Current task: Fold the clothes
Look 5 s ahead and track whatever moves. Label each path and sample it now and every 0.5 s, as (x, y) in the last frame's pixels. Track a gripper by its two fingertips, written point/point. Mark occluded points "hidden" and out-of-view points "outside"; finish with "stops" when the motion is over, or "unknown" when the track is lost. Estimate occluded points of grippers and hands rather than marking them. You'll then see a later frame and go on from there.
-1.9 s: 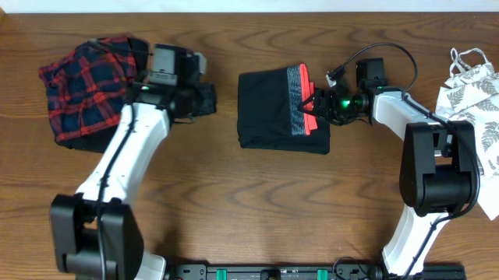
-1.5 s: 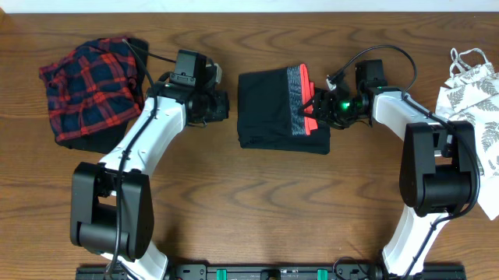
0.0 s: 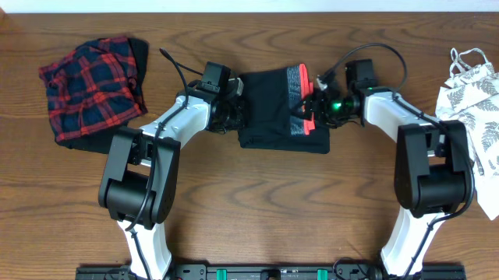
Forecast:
black shorts with red waistband: (281, 110) (281, 110) (285, 108) (307, 104) (314, 103) (329, 114) (340, 114) (351, 117) (363, 122) (370, 127) (370, 128)
robot's right gripper: (289, 113)/(304, 119) (289, 114)/(296, 116) (292, 104)/(293, 104) (311, 92)/(311, 92) (316, 83)/(317, 83) (340, 101)/(341, 102) (351, 103)/(352, 103) (370, 121)/(371, 121) (386, 139)/(387, 139) (395, 141)/(404, 145) (397, 137)/(405, 140)

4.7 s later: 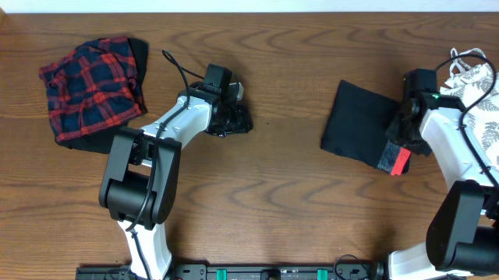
black shorts with red waistband: (370, 128) (370, 128) (370, 125) (360, 116) (312, 123) (293, 126) (284, 131) (282, 131) (279, 131) (275, 131) (271, 131)
robot's left gripper: (238, 127)/(251, 126) (238, 127)/(251, 126) (238, 129)/(250, 127) (238, 130)/(250, 128) (237, 130)/(250, 128) (237, 143)/(249, 140) (248, 144)/(259, 140) (243, 150)/(254, 146) (229, 144)/(240, 138) (226, 135)/(238, 130) (211, 128)/(224, 124)
robot's right gripper: (404, 141)/(413, 145) (397, 131)/(404, 134) (388, 134)/(398, 138) (373, 108)/(387, 109) (321, 115)/(336, 111) (297, 117)/(311, 112) (286, 121)/(299, 116) (287, 116)/(299, 115) (281, 106)/(295, 111) (282, 133)/(294, 128) (278, 154)/(284, 150)

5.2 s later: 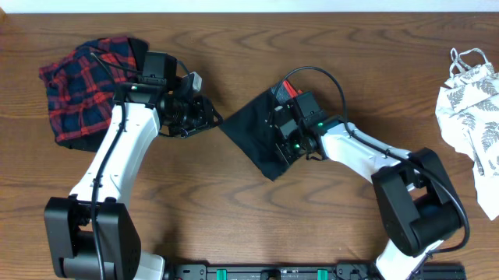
black shorts with red waistband: (270, 130) (259, 116) (258, 116) (257, 116) (257, 116) (257, 116) (255, 116) (254, 115) (226, 99) (192, 78) (132, 26)
robot's left gripper: (208, 125)/(221, 120) (207, 125)/(220, 121) (204, 130)/(222, 121) (207, 145)/(227, 128) (219, 141)/(238, 125) (228, 146)/(247, 131) (251, 133)/(254, 131) (239, 134)/(241, 133) (213, 100)/(215, 99) (178, 78)/(180, 78) (122, 2)/(125, 1)
robot's right gripper: (273, 150)/(278, 147) (250, 141)/(258, 136) (273, 101)/(287, 95) (282, 112)/(299, 103) (277, 126)/(292, 118) (277, 126)/(291, 119) (278, 129)/(292, 122) (283, 123)/(295, 117) (299, 103)/(313, 96) (300, 104)/(314, 98) (300, 106)/(314, 100)

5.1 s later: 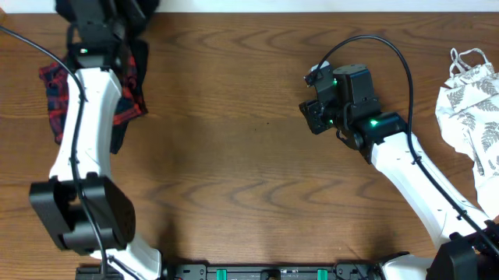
black shorts with red waistband: (117, 12) (101, 48) (94, 26) (73, 12) (62, 16) (68, 26) (73, 25) (94, 62) (103, 68) (76, 29) (91, 57)
robot's left gripper: outside (88, 45)/(90, 43) (85, 24)/(87, 23) outside (43, 6)/(45, 5) (66, 38)/(68, 37) (59, 18)/(61, 17) (92, 77)/(94, 76) (102, 84)/(104, 83) outside (85, 58)/(87, 57)
robot's right gripper: (301, 108)/(314, 101) (302, 110)/(315, 105) (303, 115)/(316, 110) (303, 116)/(316, 111) (304, 118)/(317, 112) (304, 119)/(317, 113) (304, 119)/(317, 114) (304, 120)/(317, 114) (305, 122)/(318, 117) stops

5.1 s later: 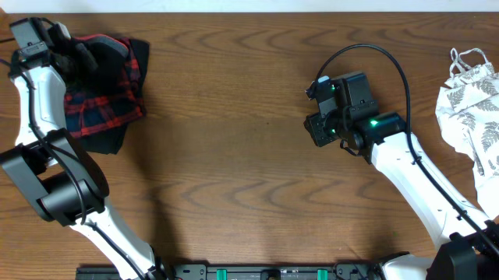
black shorts with red waistband: (94, 62) (100, 66) (87, 31) (126, 17) (118, 24) (121, 55) (110, 63) (99, 71) (89, 77) (81, 80) (84, 81)
robot's left gripper: (89, 66)/(91, 65) (99, 68)/(101, 66) (76, 18)/(78, 17) outside (118, 15)/(120, 17) (105, 74)/(107, 74) (87, 77)/(88, 77) (77, 82)/(79, 81) (71, 95)/(73, 95) (47, 120)/(72, 106) (35, 121)/(60, 102)

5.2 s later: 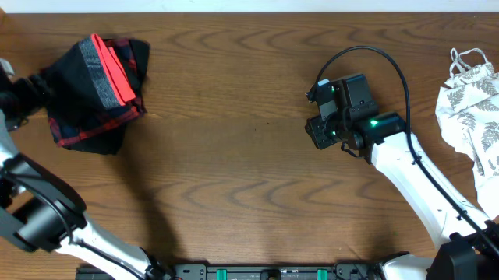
robot's left gripper: (29, 108)/(54, 89) (64, 45)/(64, 45) (95, 70)/(99, 69) (104, 77)/(113, 72) (59, 76)/(74, 68) (64, 113)/(79, 104) (70, 121)/(86, 110) (50, 96)/(83, 75) (116, 82)/(155, 76) (167, 94)/(206, 99) (168, 96)/(207, 102)
robot's right gripper: (307, 129)/(319, 123) (307, 129)/(319, 123) (306, 129)/(319, 123) (303, 131)/(323, 122) (301, 131)/(324, 121) (301, 132)/(325, 122) (301, 133)/(325, 122) (295, 131)/(329, 118) (344, 103)/(382, 108) (413, 115)/(453, 134) (413, 120)/(452, 140)

